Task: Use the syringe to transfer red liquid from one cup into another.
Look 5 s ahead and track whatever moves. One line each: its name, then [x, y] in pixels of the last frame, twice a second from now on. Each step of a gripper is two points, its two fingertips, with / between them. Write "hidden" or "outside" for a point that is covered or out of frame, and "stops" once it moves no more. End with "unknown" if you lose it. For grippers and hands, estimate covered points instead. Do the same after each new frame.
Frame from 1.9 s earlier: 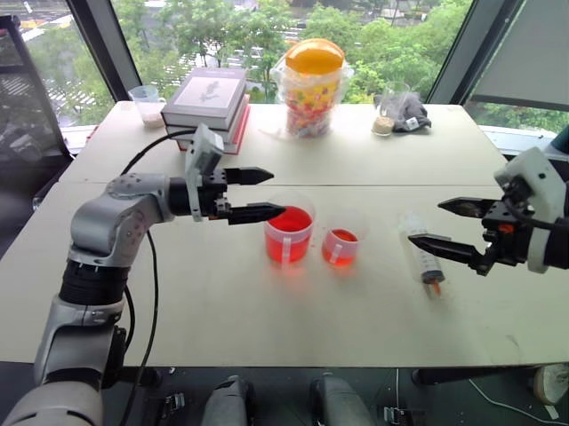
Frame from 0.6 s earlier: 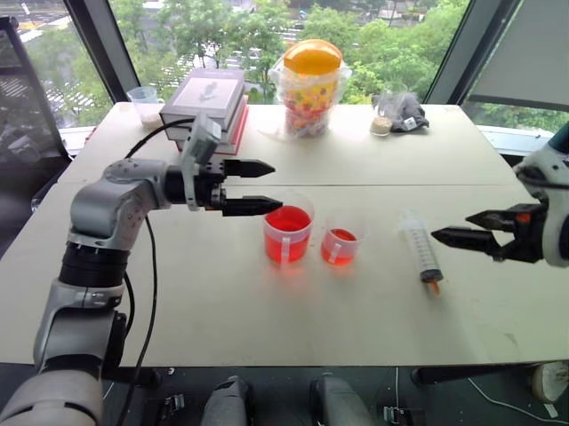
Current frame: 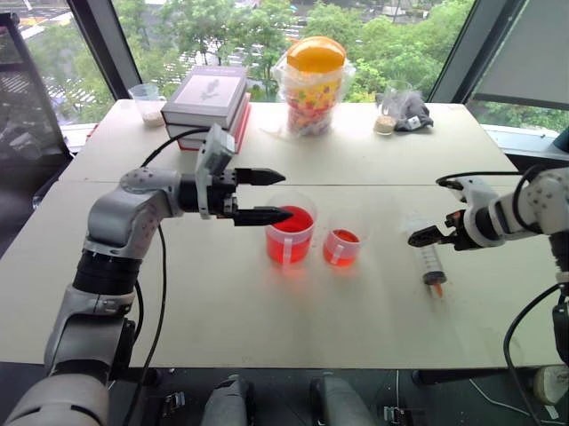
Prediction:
clear syringe with orange tip: [423, 252] [423, 252] [378, 197] [333, 143] [298, 160] [288, 188] [293, 187] [295, 185] [295, 184] [292, 179] [290, 176]
left gripper: [286, 178]/[294, 215] [284, 184]/[293, 219] [276, 169]/[285, 203] [269, 153]/[278, 187] [262, 140]/[271, 174] [277, 138]/[285, 168] [296, 145]/[300, 162] [298, 142]/[302, 156] [298, 139]/[302, 151] [297, 133]/[300, 144] [296, 129]/[299, 139]
right gripper: [427, 234]/[407, 242] [418, 234]/[403, 245] [377, 182]/[357, 193] [336, 129]/[311, 141] [304, 148]/[279, 159] [294, 177]/[270, 188] [299, 176]/[276, 187] stops

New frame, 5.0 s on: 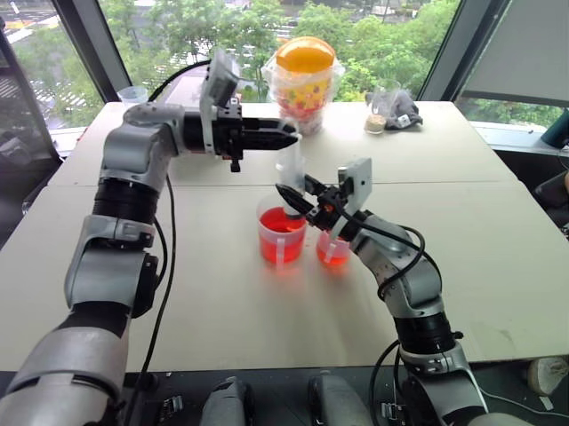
clear syringe with orange tip: [290, 176] [290, 159] [335, 126] [364, 137] [360, 162] [360, 162] [358, 164] [357, 167] [358, 171] [361, 169] [374, 170]
left gripper: [296, 129]/[299, 139] [280, 107]/[290, 142] [269, 108]/[279, 140] [283, 95]/[294, 127] [346, 32]/[359, 52] [378, 79]/[385, 86] [384, 97]/[389, 102] [380, 110]/[385, 115] [377, 121]/[382, 126] [362, 113]/[368, 122] [307, 96]/[319, 118]
right gripper: [298, 173]/[275, 184] [297, 155]/[272, 167] [344, 117]/[314, 126] [372, 131]/[341, 138] [366, 159]/[338, 165] [366, 158]/[338, 164] [364, 160]/[336, 167] [363, 162]/[333, 170] [364, 164]/[335, 172] [368, 160]/[337, 169] [382, 158]/[352, 166]

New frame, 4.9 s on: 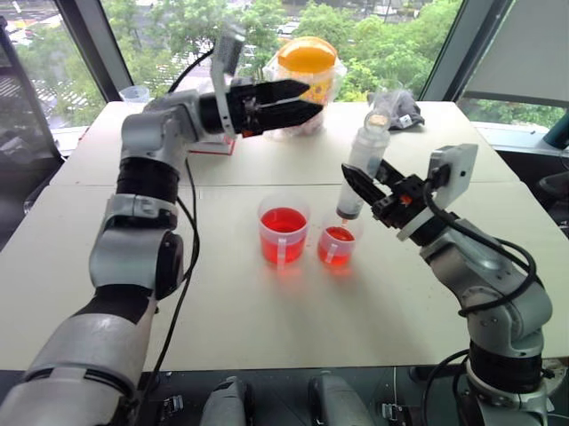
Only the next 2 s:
clear syringe with orange tip: [364, 167] [416, 183] [429, 225] [422, 249] [421, 249]
left gripper: [310, 86]/[324, 107] [292, 134]/[302, 160] [280, 162]/[290, 190] [273, 172]/[283, 201] [267, 178]/[276, 208]
right gripper: [373, 155]/[341, 163] [418, 169]/[396, 175] [427, 207]/[410, 214] [430, 220]/[407, 226] [446, 197]/[411, 209]

